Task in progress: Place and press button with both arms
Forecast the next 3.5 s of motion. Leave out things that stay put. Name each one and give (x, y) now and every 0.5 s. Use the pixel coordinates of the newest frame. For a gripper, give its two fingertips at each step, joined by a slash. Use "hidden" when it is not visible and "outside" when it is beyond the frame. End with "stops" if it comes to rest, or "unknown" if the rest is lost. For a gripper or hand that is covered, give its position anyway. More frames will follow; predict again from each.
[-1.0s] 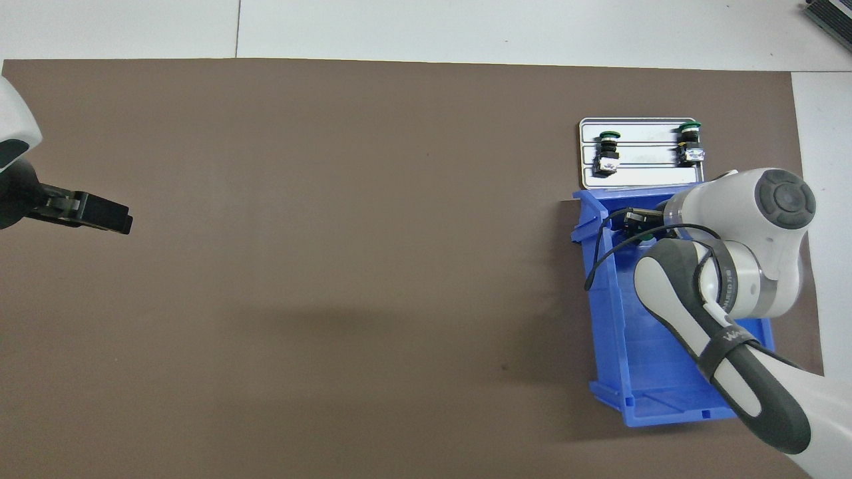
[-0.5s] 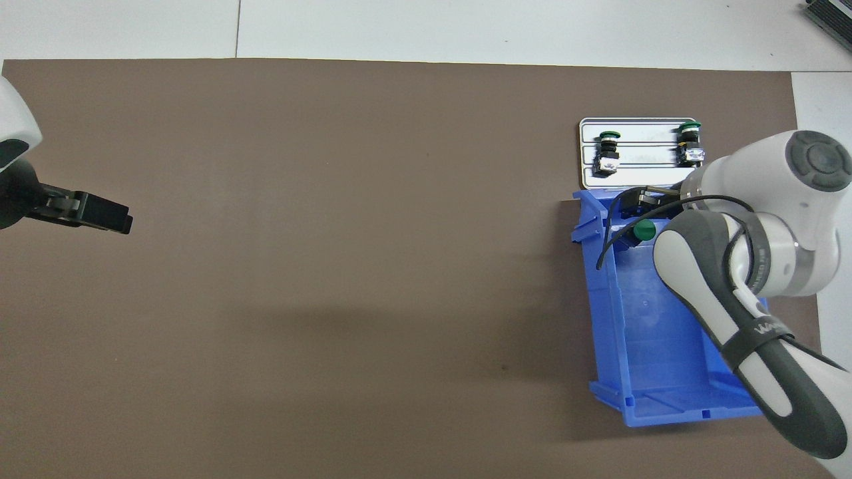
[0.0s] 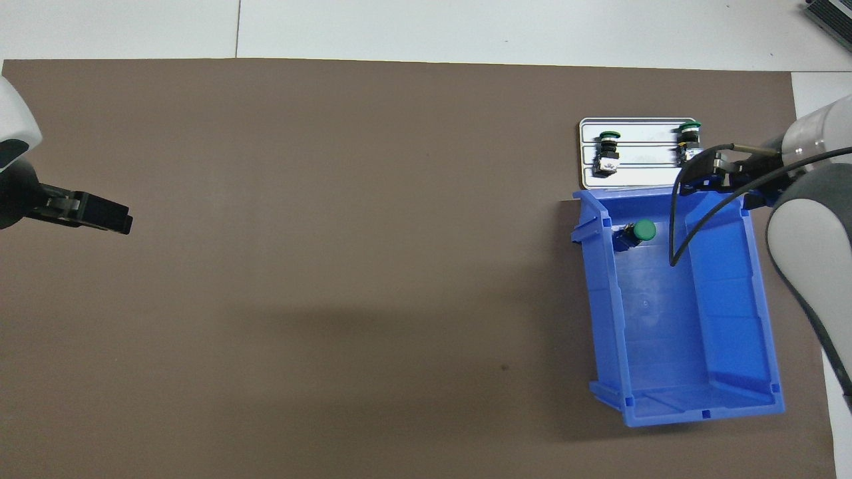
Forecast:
robot's right gripper: (743, 202)/(684, 189) (794, 186)/(726, 176) (784, 188)/(716, 179) (807, 188)/(733, 178) (812, 186)/(738, 177) (813, 185)/(740, 178) (803, 183)/(731, 179) (798, 188)/(726, 184)

